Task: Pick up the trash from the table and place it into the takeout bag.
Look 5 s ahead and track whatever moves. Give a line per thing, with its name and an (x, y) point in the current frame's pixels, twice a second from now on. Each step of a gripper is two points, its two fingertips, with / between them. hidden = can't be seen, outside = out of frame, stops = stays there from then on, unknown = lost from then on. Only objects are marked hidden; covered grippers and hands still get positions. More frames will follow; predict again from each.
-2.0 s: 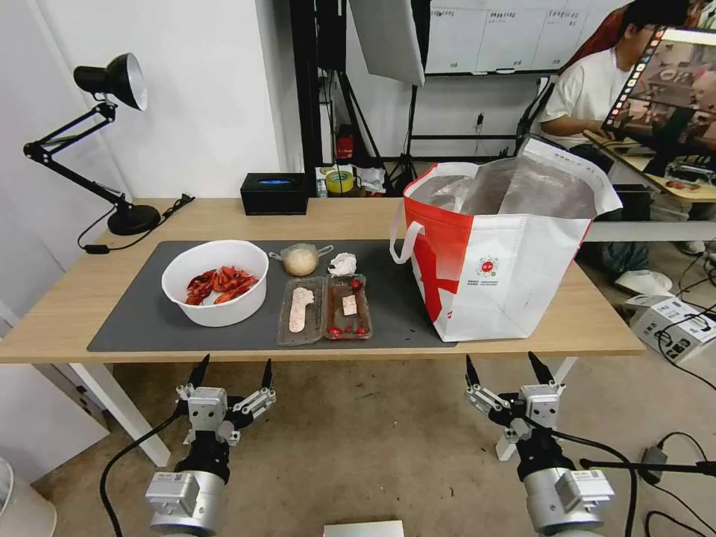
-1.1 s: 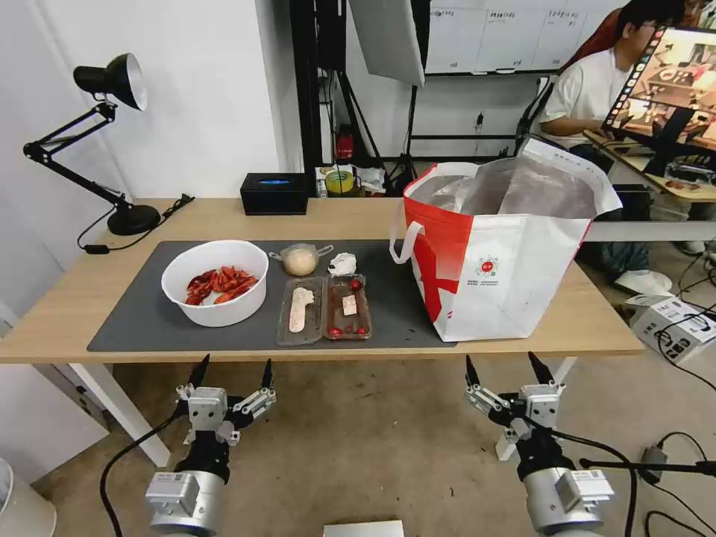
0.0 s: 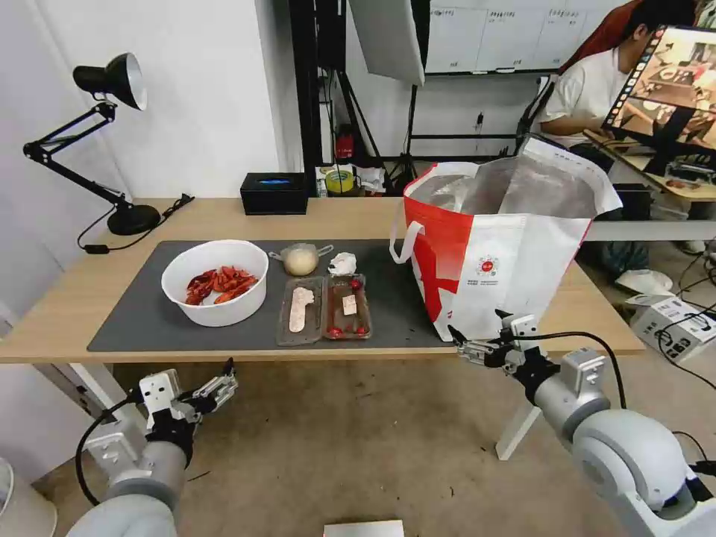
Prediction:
robot's left gripper: (177, 377)/(231, 359) (183, 374)/(236, 354) (218, 364)/(248, 327) (265, 353)/(288, 318) (290, 346)/(314, 313) (309, 347)/(333, 315) (318, 349)/(343, 318) (321, 348)/(346, 317) (321, 344)/(344, 312) (319, 345)/(341, 311) (309, 342)/(330, 308)
robot's right gripper: (498, 313)/(450, 328) (492, 318)/(444, 333) (488, 320)/(441, 335) (485, 327)/(438, 342) (487, 328)/(440, 342) (489, 331)/(442, 345) (490, 333)/(443, 347) (490, 335)/(444, 348) (490, 337)/(444, 349) stops

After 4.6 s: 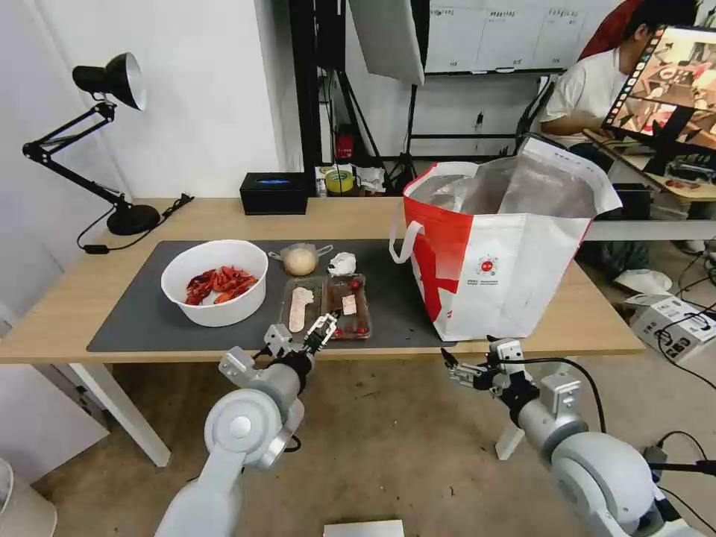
clear plastic clamshell box: (324, 309) (325, 307) (326, 304) (331, 302) (338, 302) (347, 303) stops
robot's left gripper: (317, 345)/(339, 311) (307, 341)/(327, 306) (302, 322)/(319, 286) (299, 303)/(315, 267) (310, 297)/(326, 261) (333, 289)/(351, 255) (329, 288)/(356, 260) (316, 274)/(353, 296) (327, 292)/(341, 305) (347, 309)/(347, 309) (369, 312)/(369, 312)
robot's right gripper: (490, 339)/(443, 351) (488, 343)/(442, 355) (487, 347)/(441, 359) (487, 349)/(441, 361) (488, 351)/(442, 362) (494, 350)/(447, 360) (495, 349)/(448, 359) (477, 346)/(432, 354) (455, 330)/(415, 335) (447, 316)/(413, 313) (455, 309)/(423, 302)

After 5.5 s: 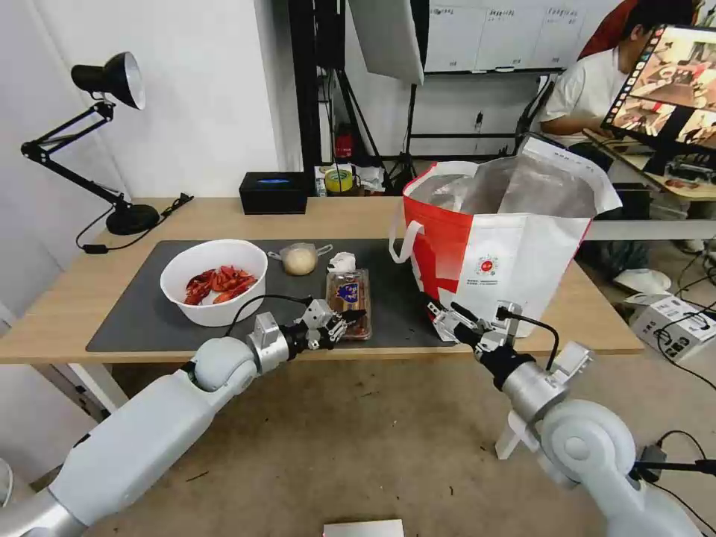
robot's left gripper: (364, 313)/(365, 313) (359, 313)/(359, 313) (357, 313)/(357, 313) (352, 313)/(352, 313) (352, 313)/(352, 313) (349, 314)/(350, 314) (347, 314)/(348, 314) (347, 314)/(348, 314) (348, 313)/(348, 313) (347, 313)/(347, 313) (320, 311)/(320, 311)
robot's right gripper: (451, 306)/(421, 296) (425, 298)/(396, 285) (409, 294)/(379, 278) (384, 297)/(352, 280) (372, 296)/(338, 279) (368, 307)/(335, 290) (363, 309)/(329, 291) (359, 307)/(326, 290) (351, 308)/(330, 297) (346, 307)/(342, 305) (346, 293)/(346, 293)

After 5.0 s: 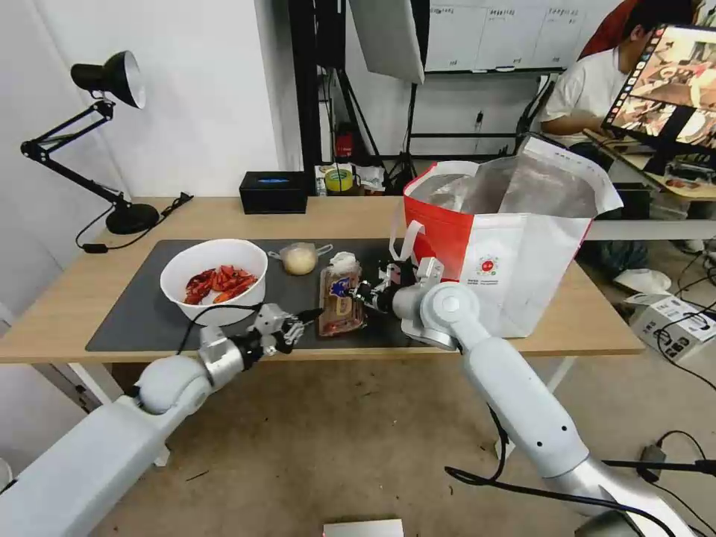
clear plastic clamshell box: (340, 299) (332, 298) (338, 212) (371, 176) (422, 172) (473, 169) hidden hidden hidden hidden hidden
robot's left gripper: (320, 311)/(320, 311) (281, 320)/(282, 320) (232, 323)/(254, 337) (195, 329)/(241, 352) (206, 328)/(251, 351) (207, 332)/(253, 356) (210, 329)/(255, 355) (203, 325)/(250, 351) (187, 322)/(236, 345) (152, 336)/(208, 352) (135, 351)/(192, 360)
robot's right gripper: (346, 293)/(346, 293) (336, 292)/(336, 292) (329, 232)/(329, 232) (433, 126)/(433, 126) (521, 136)/(520, 136) (496, 155)/(495, 155) (497, 180)/(481, 165) (507, 159)/(476, 129) (450, 163)/(406, 174) (434, 255)/(391, 285) (467, 321)/(420, 336)

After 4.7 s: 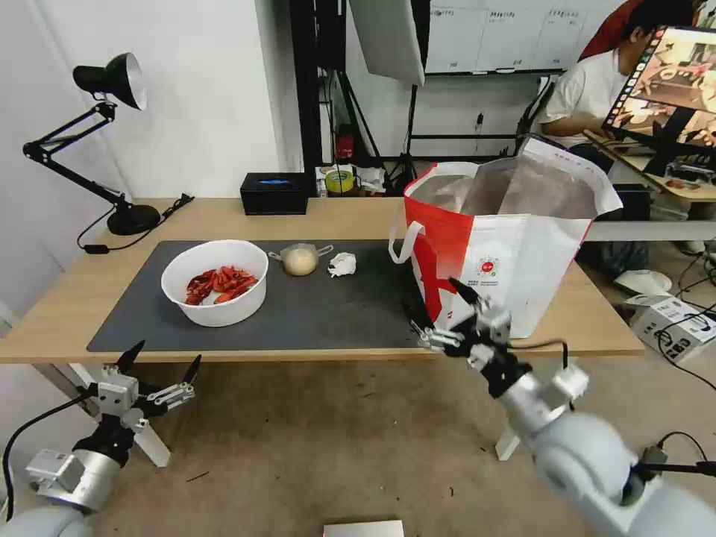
robot's left gripper: (146, 342)/(202, 356) (138, 357)/(194, 365) (141, 359)/(196, 368) (142, 360)/(197, 368) (140, 359)/(195, 367) (138, 364)/(194, 371) (145, 367)/(200, 375) (145, 365)/(201, 374) (148, 364)/(203, 372) stops
robot's right gripper: (446, 277)/(401, 302) (468, 333)/(421, 346) (459, 342)/(412, 356) (434, 329)/(388, 345) (381, 297)/(339, 317) (362, 265)/(319, 277) (372, 252)/(331, 257) (365, 256)/(326, 260) (358, 263)/(320, 268) (362, 265)/(325, 270) (357, 265)/(326, 269)

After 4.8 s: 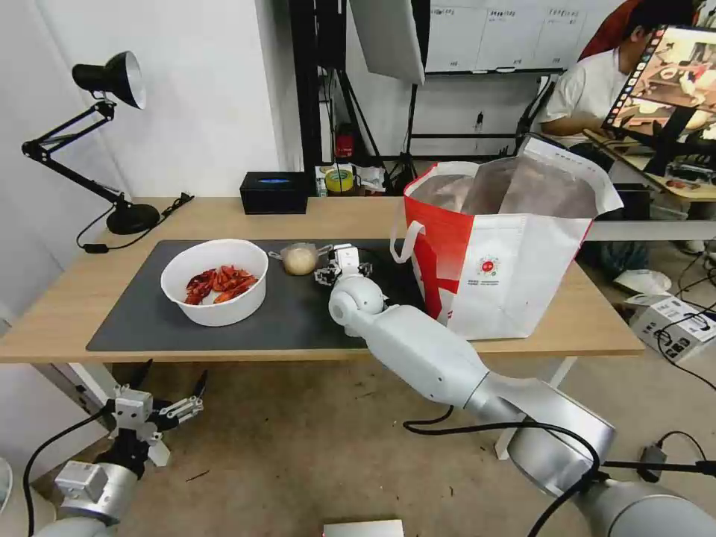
crumpled white tissue: hidden hidden hidden (345, 243) (329, 239) (395, 165) (470, 144) (497, 159) hidden hidden hidden
robot's left gripper: (151, 362)/(206, 371) (156, 358)/(210, 367) (162, 352)/(215, 363) (154, 358)/(210, 367) (144, 367)/(201, 374) (145, 366)/(203, 372) (150, 366)/(208, 374) (156, 361)/(215, 370) (156, 361)/(215, 371) (153, 358)/(213, 367) (139, 360)/(202, 367)
robot's right gripper: (361, 264)/(324, 269) (352, 268)/(333, 270) (351, 268)/(351, 268) (347, 246)/(347, 246) (334, 240)/(334, 240) (399, 160)/(398, 160) (472, 151)/(472, 151) (513, 163)/(486, 164) (527, 170)/(472, 171) (508, 164)/(451, 165) (445, 238)/(391, 255)

